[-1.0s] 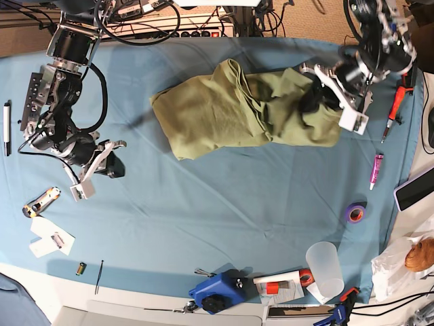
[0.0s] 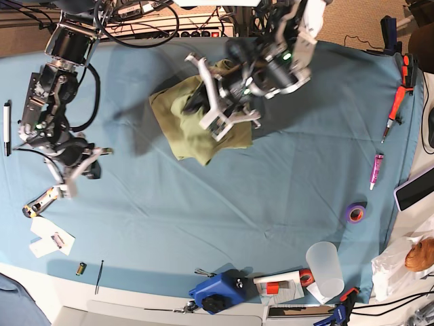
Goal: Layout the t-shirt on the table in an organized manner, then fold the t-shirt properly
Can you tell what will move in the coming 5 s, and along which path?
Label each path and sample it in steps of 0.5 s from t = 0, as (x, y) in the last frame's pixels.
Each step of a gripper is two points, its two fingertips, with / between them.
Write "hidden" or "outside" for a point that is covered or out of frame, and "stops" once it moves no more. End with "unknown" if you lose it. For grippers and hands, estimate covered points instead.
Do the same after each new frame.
robot's left gripper: (190, 121)/(187, 118) (178, 139)/(164, 126) (243, 148)/(225, 137) (329, 158)/(317, 156) (355, 145)/(344, 145) (354, 144)/(343, 144) (354, 145)/(343, 146) (354, 145)/(342, 146) (349, 145)/(348, 145) (347, 139)/(347, 139) (345, 84)/(344, 84)
robot's right gripper: (100, 169)/(99, 169) (79, 171)/(78, 171) (112, 182)/(112, 182) (190, 162)/(189, 162) (233, 129)/(233, 129) (191, 135)/(191, 136) (169, 118)/(169, 118) (196, 138)/(196, 138) (215, 125)/(214, 126) (158, 161)/(157, 161) (121, 91)/(120, 91)

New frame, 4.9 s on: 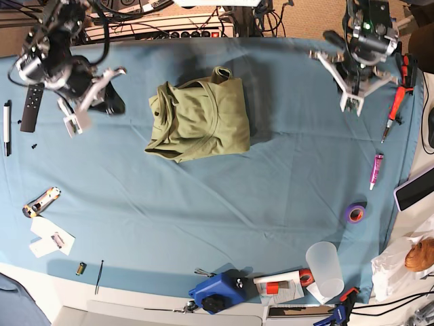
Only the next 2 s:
robot's left gripper: (344, 96)/(343, 96) (361, 41)/(360, 40) outside outside outside
robot's right gripper: (124, 105)/(124, 105) (124, 35)/(124, 35) (123, 6)/(123, 6) outside outside

